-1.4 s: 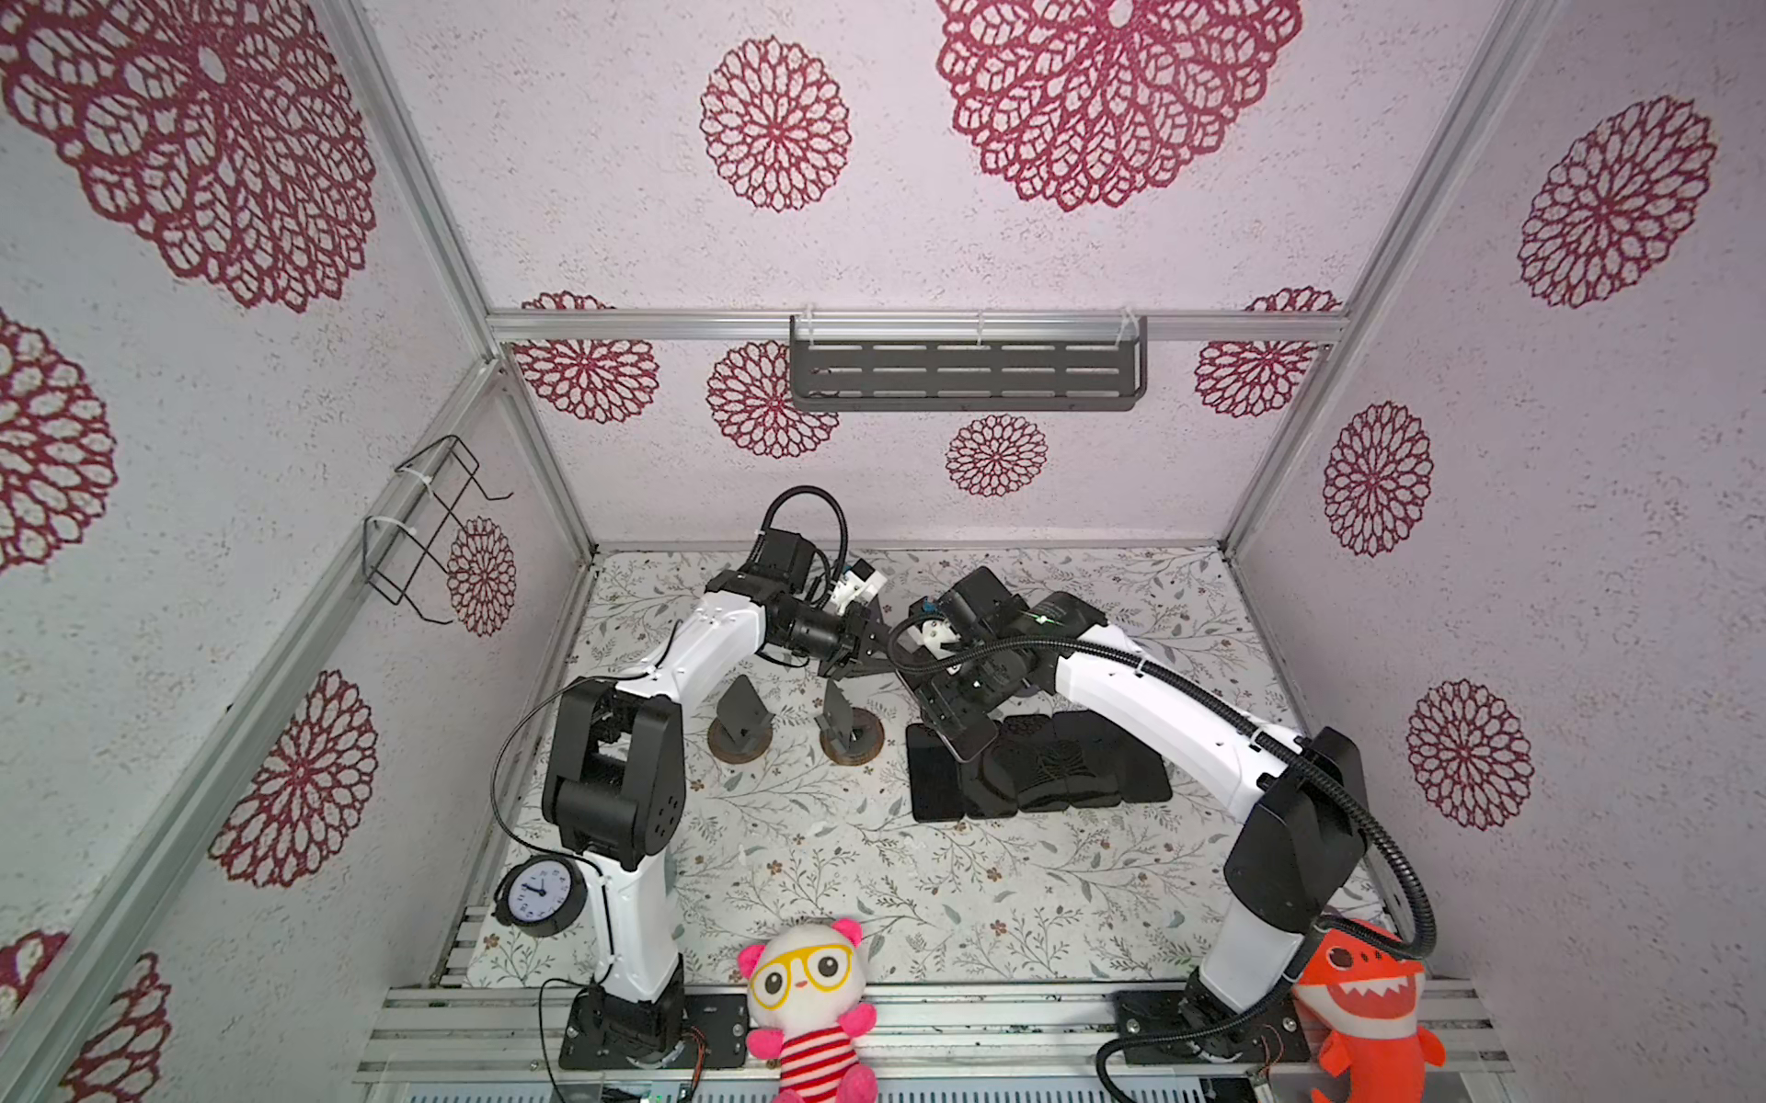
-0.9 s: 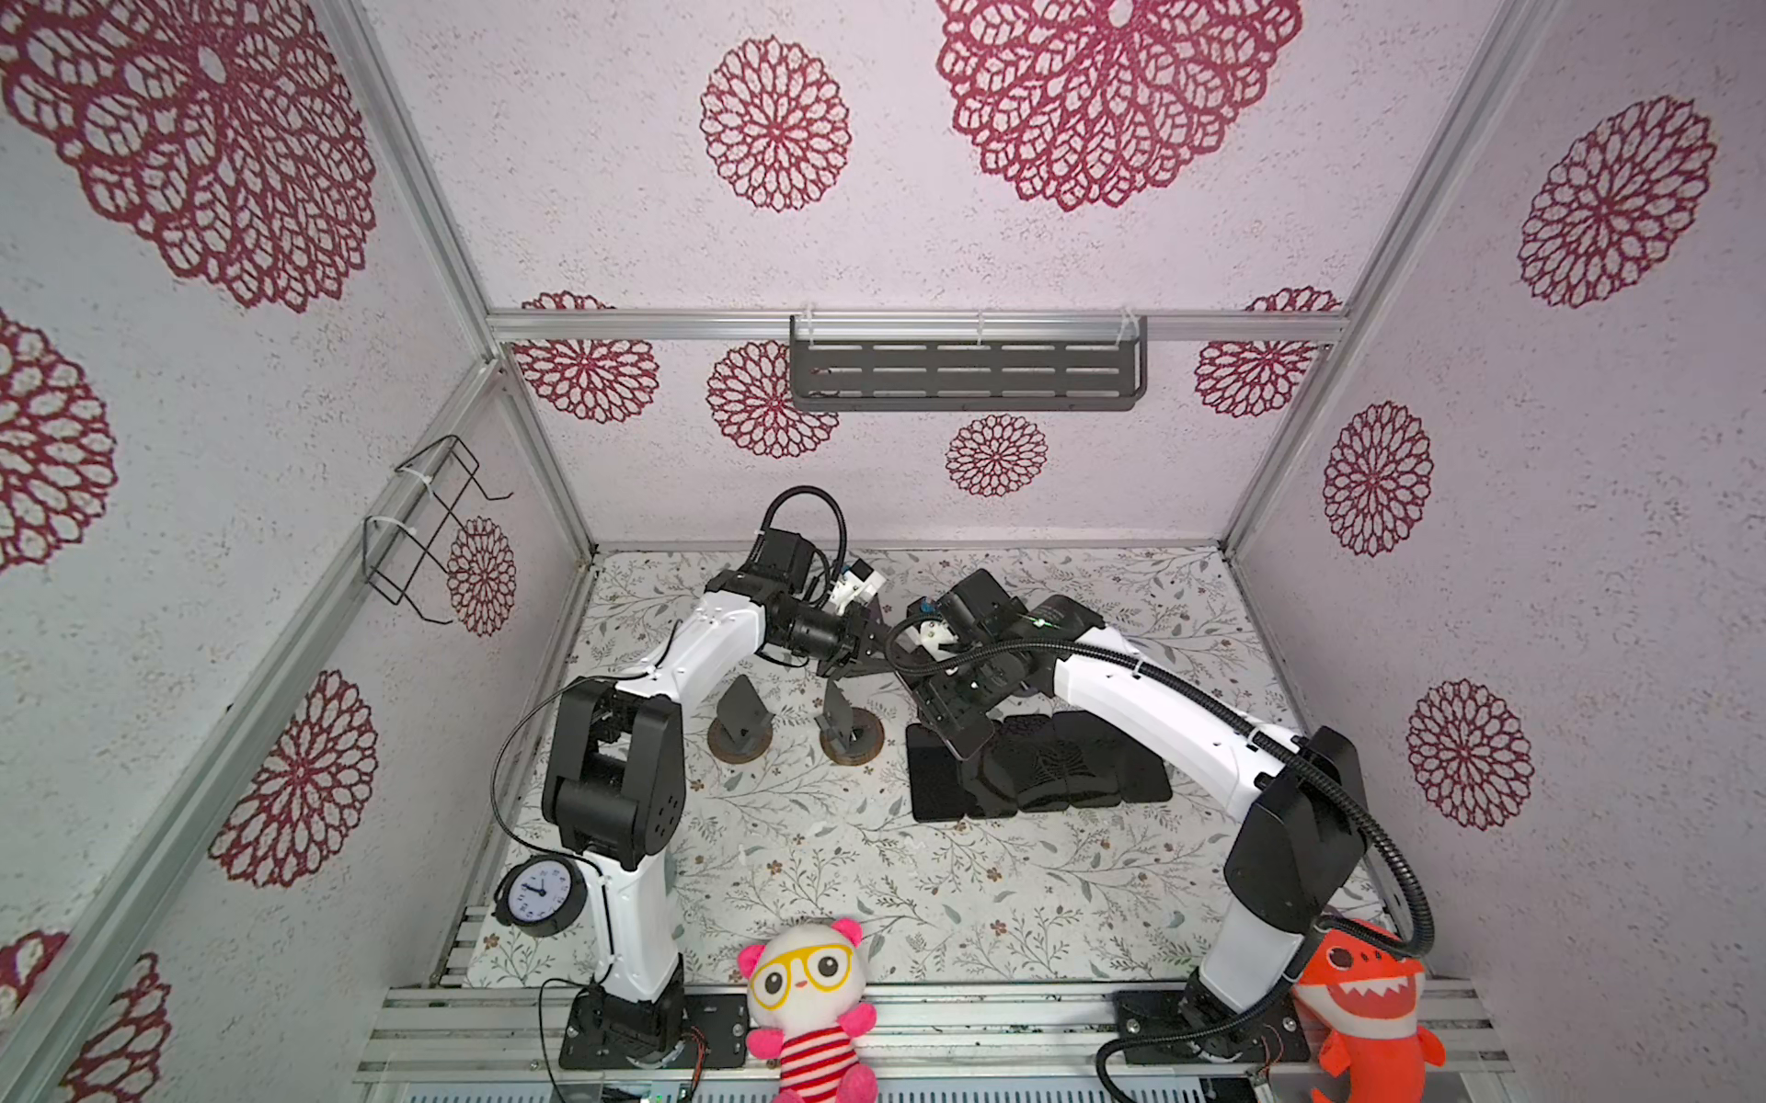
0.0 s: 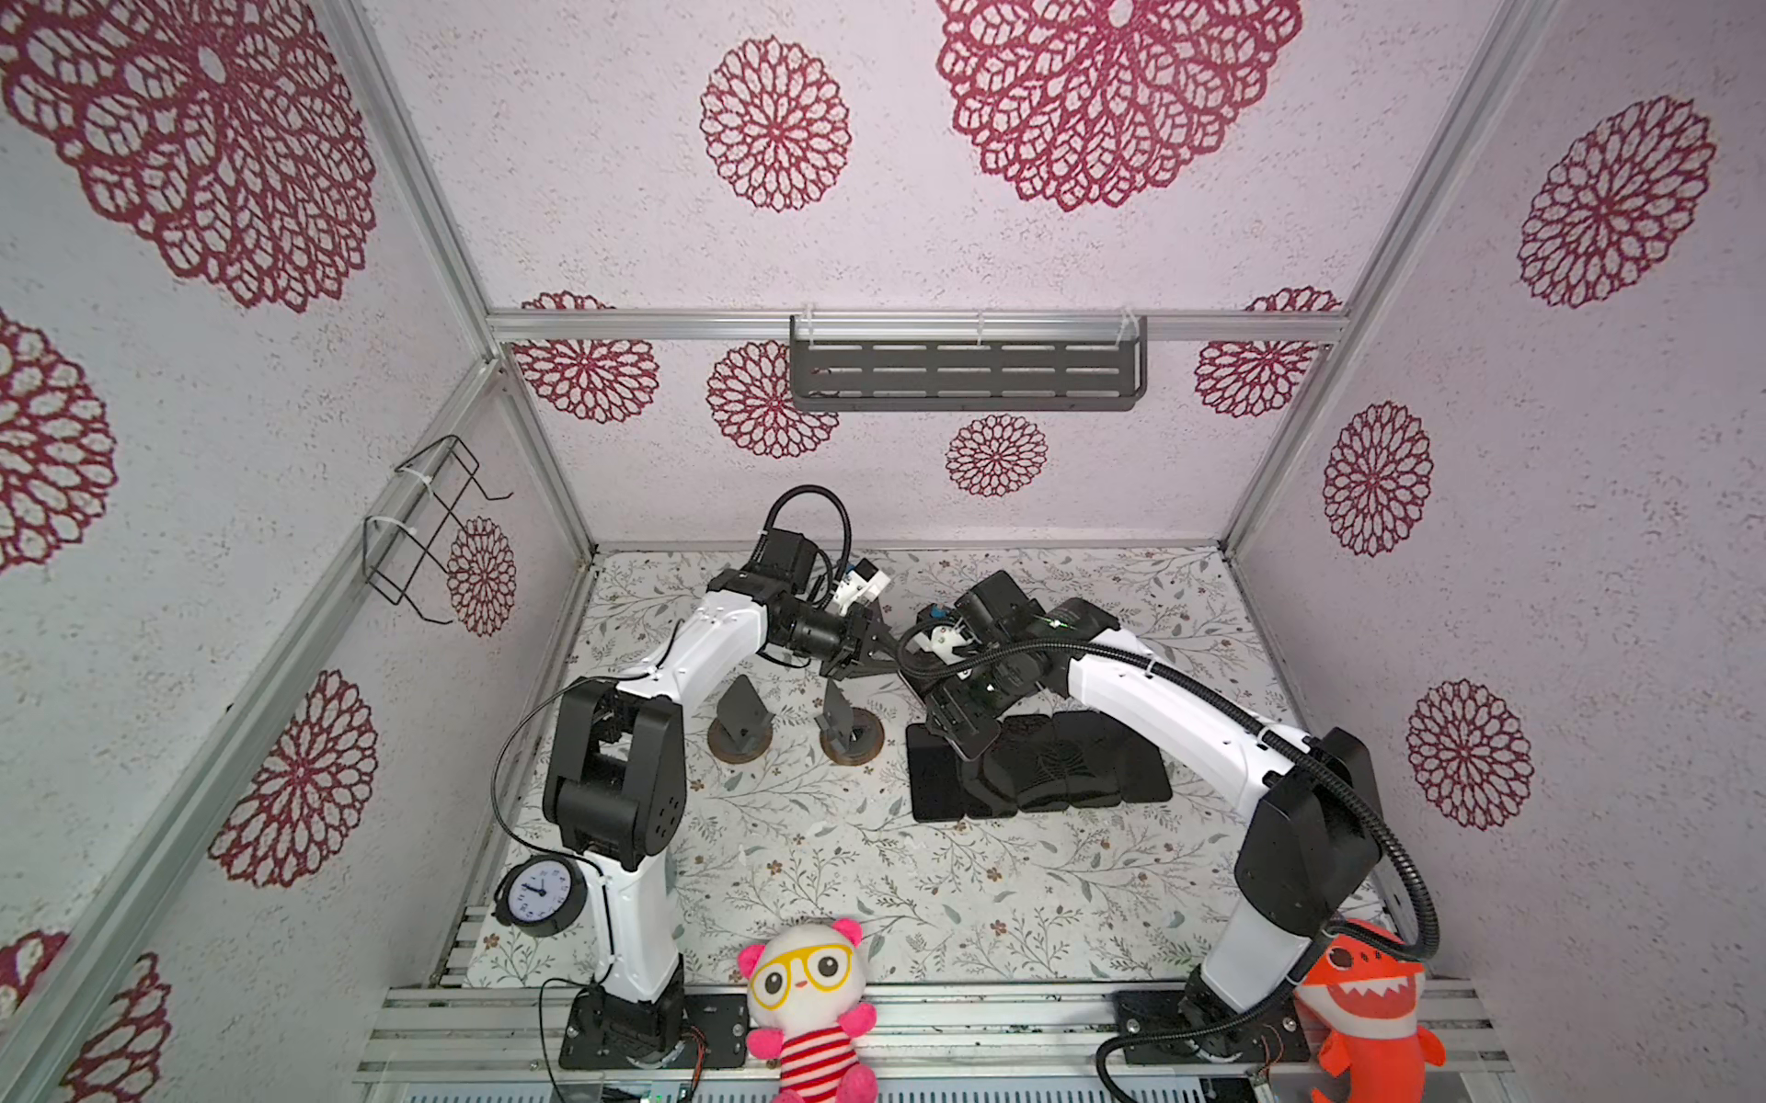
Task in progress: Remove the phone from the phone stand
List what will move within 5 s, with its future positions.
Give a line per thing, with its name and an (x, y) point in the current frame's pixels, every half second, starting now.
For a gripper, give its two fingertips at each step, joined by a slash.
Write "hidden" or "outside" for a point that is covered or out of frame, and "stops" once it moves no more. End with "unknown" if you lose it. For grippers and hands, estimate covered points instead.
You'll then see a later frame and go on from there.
black phone: (960, 714) (982, 706) (1107, 711) (1187, 748) (1192, 749) (1189, 747) stops
robot's left gripper: (909, 665)/(912, 663) (908, 667)/(916, 660) (904, 668)/(916, 658) (879, 658)/(894, 648) stops
robot's right gripper: (934, 723)/(974, 694) (955, 713)/(996, 687) (1076, 712)/(1127, 697) (1170, 761)/(1223, 760) (1168, 757)/(1219, 756) (1167, 757)/(1217, 755) (1164, 757)/(1219, 754) (1227, 725)/(1256, 728) (1229, 742)/(1234, 742) (1211, 741)/(1217, 742) (1197, 740)/(1203, 740)

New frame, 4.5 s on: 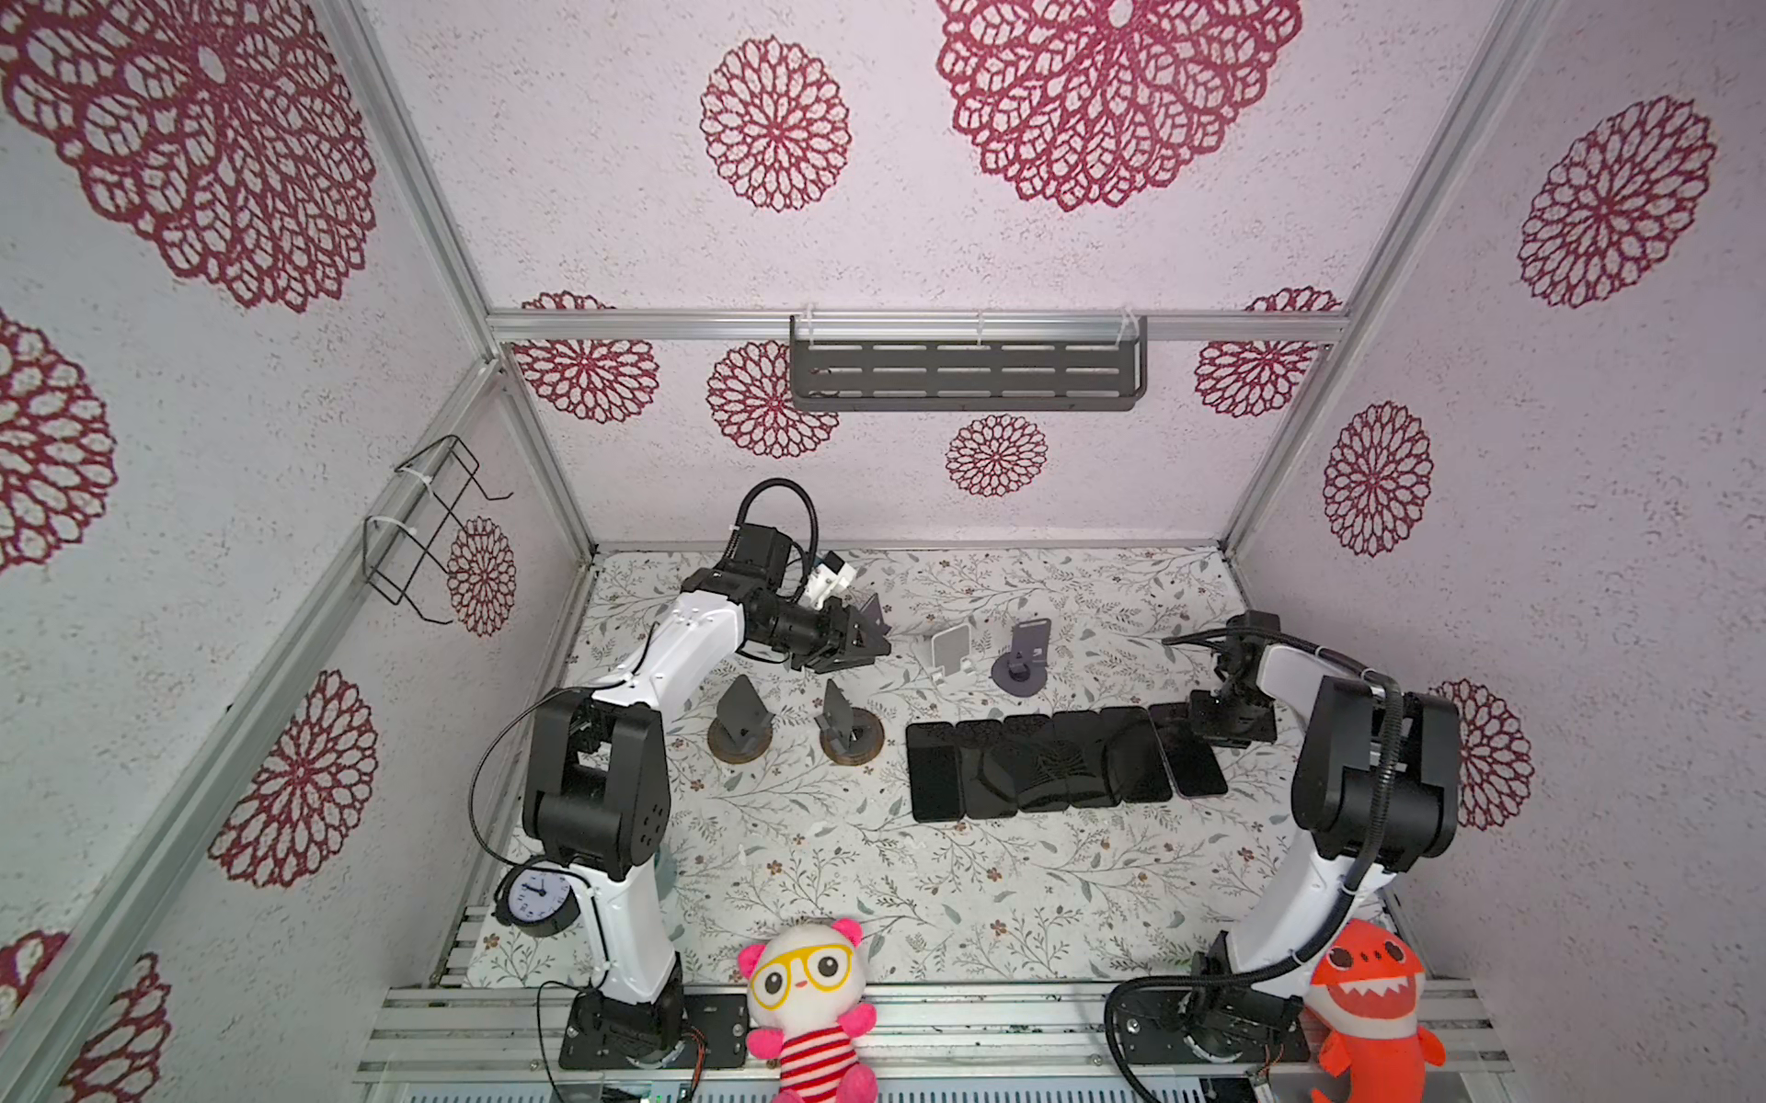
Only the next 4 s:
robot's left gripper: (873, 658)/(889, 649) (873, 658)/(888, 649) (872, 657)/(887, 648) (841, 634)/(863, 627) (677, 605)/(750, 595) (562, 710)/(634, 679) (579, 704)/(645, 675) (589, 693)/(656, 669) (589, 692)/(657, 668)
robot's right gripper: (1211, 741)/(1217, 742) (1197, 740)/(1203, 740) (1185, 740)/(1194, 740) (1156, 677)/(1215, 684) (1109, 678)/(1177, 681) (1119, 699)/(1187, 703) (1136, 705)/(1206, 712) stops

